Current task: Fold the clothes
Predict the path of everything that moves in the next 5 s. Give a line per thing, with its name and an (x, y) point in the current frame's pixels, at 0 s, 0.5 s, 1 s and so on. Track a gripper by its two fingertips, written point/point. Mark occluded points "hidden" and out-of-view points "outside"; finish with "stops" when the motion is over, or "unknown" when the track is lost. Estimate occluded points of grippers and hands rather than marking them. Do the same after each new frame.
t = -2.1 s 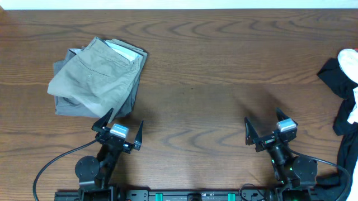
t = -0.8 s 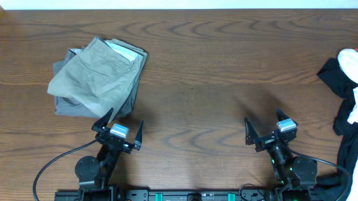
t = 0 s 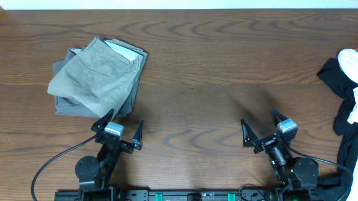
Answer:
white printed T-shirt: (351, 84) (351, 84) (351, 84) (351, 84) (351, 84) (350, 84) (348, 84) (342, 84) (278, 86) (230, 88) (230, 88)
robot's left gripper: (114, 112)/(142, 122) (105, 104)/(134, 108) (105, 80)/(134, 82) (117, 87)/(142, 87) (127, 85)/(154, 88) (127, 84)/(154, 87) (127, 82)/(154, 85) (127, 82)/(154, 85) (115, 83)/(145, 86) (117, 86)/(146, 89) (132, 92)/(158, 95)
robot's right gripper: (242, 120)/(268, 109) (236, 116)/(258, 106) (233, 81)/(255, 81) (286, 56)/(312, 67) (351, 61)/outside outside outside (343, 18)/(343, 18) (208, 48)/(208, 48) (196, 56)/(205, 55) (251, 53)/(265, 57)

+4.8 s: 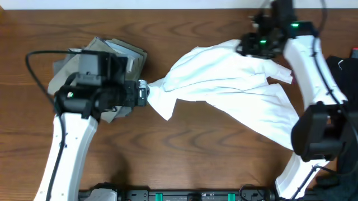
white printed T-shirt: (230, 88) (230, 88) (230, 88) (230, 88) (227, 88) (208, 92) (208, 92) (210, 91) (220, 87) (231, 76) (237, 77)
robot's left gripper: (122, 89)/(149, 92) (141, 89)/(164, 91) (148, 91)/(166, 89) (158, 84)/(159, 84) (149, 73)/(149, 73) (133, 73)/(134, 73) (133, 74)/(134, 73) (133, 74)/(133, 73) (133, 73)/(133, 73) (137, 53)/(137, 53) (143, 56)/(144, 57)
robot's right gripper: (240, 50)/(253, 53) (250, 53)/(264, 57) (248, 54)/(262, 58) (247, 54)/(262, 58) (252, 58)/(263, 60) (234, 77)/(246, 79) (222, 80)/(232, 79) (224, 83)/(226, 83) (237, 65)/(237, 65) (304, 34)/(304, 34) outside

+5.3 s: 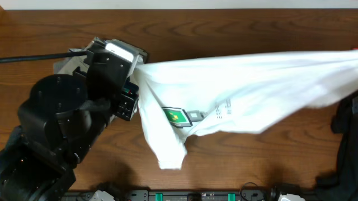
white printed T-shirt: (235, 92) (248, 99) (238, 92) (233, 106) (265, 120) (313, 131) (314, 129) (314, 123) (314, 118) stops
robot's left gripper: (126, 62)/(127, 62) (132, 70)/(133, 71) (127, 63)/(128, 64) (93, 69)/(94, 70) (121, 58)/(122, 59) (177, 63)/(185, 69) (191, 72)/(202, 81) (217, 90)/(226, 100) (260, 123)/(267, 139) (278, 128)/(284, 145) (292, 142)/(298, 161)

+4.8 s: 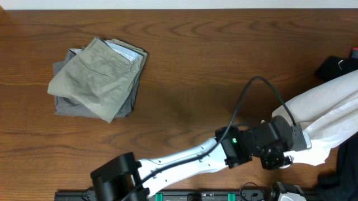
white printed T-shirt: (314, 118) (314, 116) (309, 107) (303, 100) (297, 96) (299, 104) (280, 107) (244, 104) (218, 102) (234, 105) (258, 105)
robot's left gripper: (291, 139)/(297, 159) (300, 144)/(307, 164) (303, 140)/(310, 160) (303, 127)/(311, 141) (279, 112)/(288, 120) (254, 119)/(254, 120) (185, 96)/(185, 97) (147, 80)/(148, 80) (109, 64)/(110, 64) (86, 60)/(87, 61) (117, 19)/(118, 20)
robot's right gripper: outside outside outside outside outside outside outside outside (357, 50)/(357, 50) outside outside

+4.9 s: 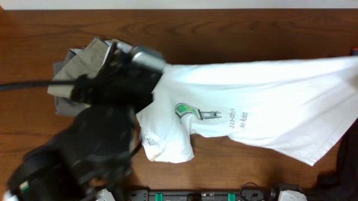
white printed T-shirt: (251, 105) (277, 106) (303, 107) (305, 106) (306, 106) (306, 105) (294, 96) (280, 86) (270, 86) (284, 83) (253, 73)
robot's left gripper: (113, 43)/(114, 43) outside (117, 31)/(130, 36) (189, 64)/(202, 77) (234, 87)/(242, 97) (248, 100)/(256, 110) (245, 97)/(254, 105) (215, 56)/(226, 65) (206, 58)/(218, 66) (184, 48)/(196, 54) (150, 26)/(166, 34)
robot's right gripper: outside outside outside outside outside outside outside outside (335, 20)/(335, 20) outside outside

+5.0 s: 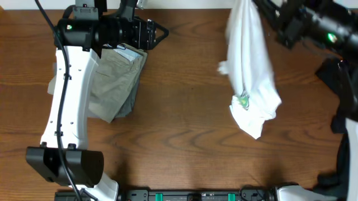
white printed T-shirt: (251, 73) (241, 98) (247, 100) (256, 98) (273, 88) (277, 89) (263, 61) (274, 67) (273, 67) (270, 67) (269, 67)
robot's left gripper: (150, 27)/(166, 34) (153, 38)/(169, 45) (155, 48)/(171, 54) (171, 57)/(187, 69) (171, 57)/(187, 70) (174, 58)/(189, 71) (174, 59)/(190, 73) (209, 81)/(221, 98) (245, 82)/(260, 99) (246, 87)/(259, 96) (257, 98)/(271, 107)
robot's right gripper: outside (311, 16)/(311, 16) outside outside outside outside outside outside outside outside outside

